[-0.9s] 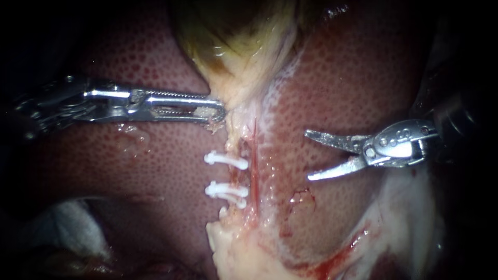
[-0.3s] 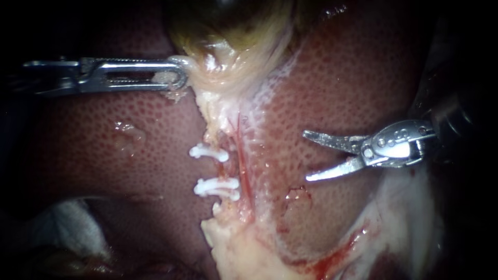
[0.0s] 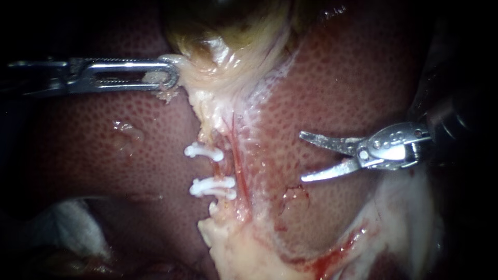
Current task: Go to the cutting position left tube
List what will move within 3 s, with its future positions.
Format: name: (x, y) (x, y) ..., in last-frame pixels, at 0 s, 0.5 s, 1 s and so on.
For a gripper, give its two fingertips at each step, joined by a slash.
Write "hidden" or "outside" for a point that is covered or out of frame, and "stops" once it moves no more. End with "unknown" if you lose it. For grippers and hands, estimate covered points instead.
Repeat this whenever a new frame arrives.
left gripper: (178, 70)/(177, 77) (179, 74)/(179, 80) (181, 78)/(180, 85) (183, 82)/(182, 88) (185, 86)/(185, 93) (187, 90)/(186, 96) (188, 93)/(187, 100)
right gripper: (300, 134)/(301, 180) (253, 154)/(252, 196) (225, 164)/(221, 201) (214, 164)/(210, 199) (199, 169)/(198, 204) (191, 168)/(191, 202) (184, 168)/(184, 199)

